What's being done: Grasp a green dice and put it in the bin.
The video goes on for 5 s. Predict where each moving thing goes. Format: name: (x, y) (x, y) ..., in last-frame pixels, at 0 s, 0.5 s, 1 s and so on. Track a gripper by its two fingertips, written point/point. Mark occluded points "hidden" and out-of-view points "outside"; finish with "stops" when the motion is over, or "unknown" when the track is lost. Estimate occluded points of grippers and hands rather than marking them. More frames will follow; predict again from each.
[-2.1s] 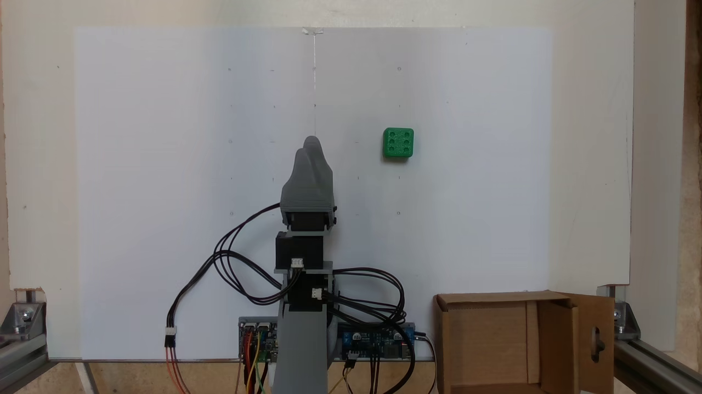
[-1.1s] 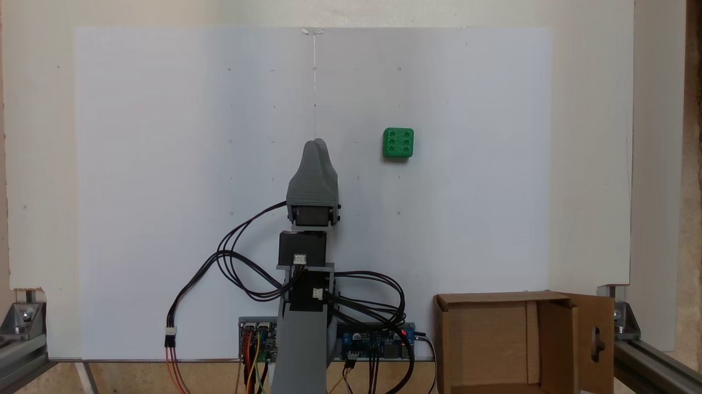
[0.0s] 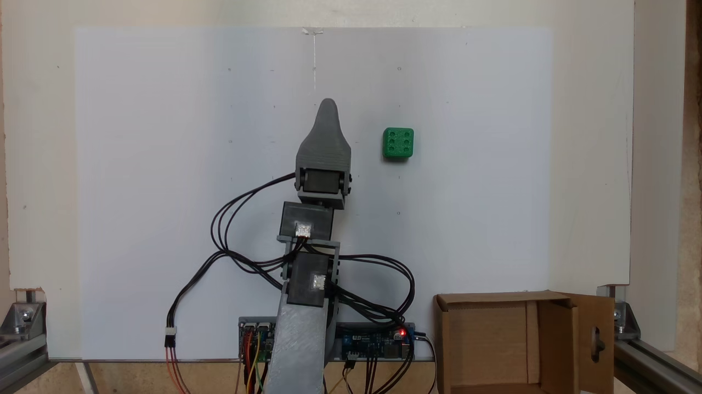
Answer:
gripper: (324, 98)/(327, 109) (364, 88)/(353, 123) (396, 149)/(376, 193) (404, 119)/(395, 169) (414, 103)/(405, 150) (405, 98)/(398, 145) (404, 90)/(398, 135) (410, 100)/(402, 143) stops

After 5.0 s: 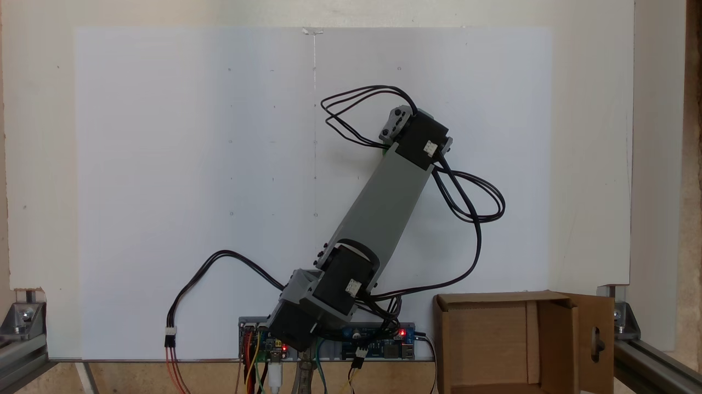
green dice: (398, 142) (398, 142) (398, 142) (403, 145) (411, 149) (434, 169) (487, 275) (508, 346) (507, 336) (500, 325) (500, 325)
gripper: (410, 101)/(402, 142) (410, 100)/(402, 142) (410, 101)/(403, 139) (407, 117)/(403, 137) (419, 105)/(415, 127) (454, 132)/(444, 154) (561, 293)/(535, 300) (549, 353)/(524, 355) (581, 359)/(535, 360) (610, 202)/(553, 221) (364, 22)/(354, 73)

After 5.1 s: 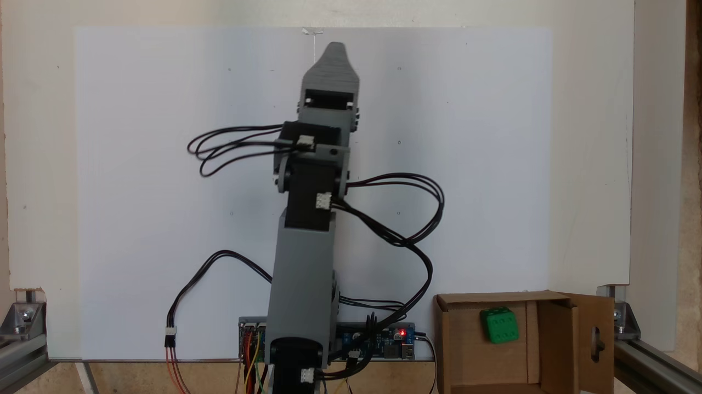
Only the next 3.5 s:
gripper: (333, 27)/(329, 76) (287, 67)/(294, 100) (293, 96)/(298, 108) (297, 118)/(301, 123) (297, 138)/(301, 134) (303, 147)/(307, 144) stops

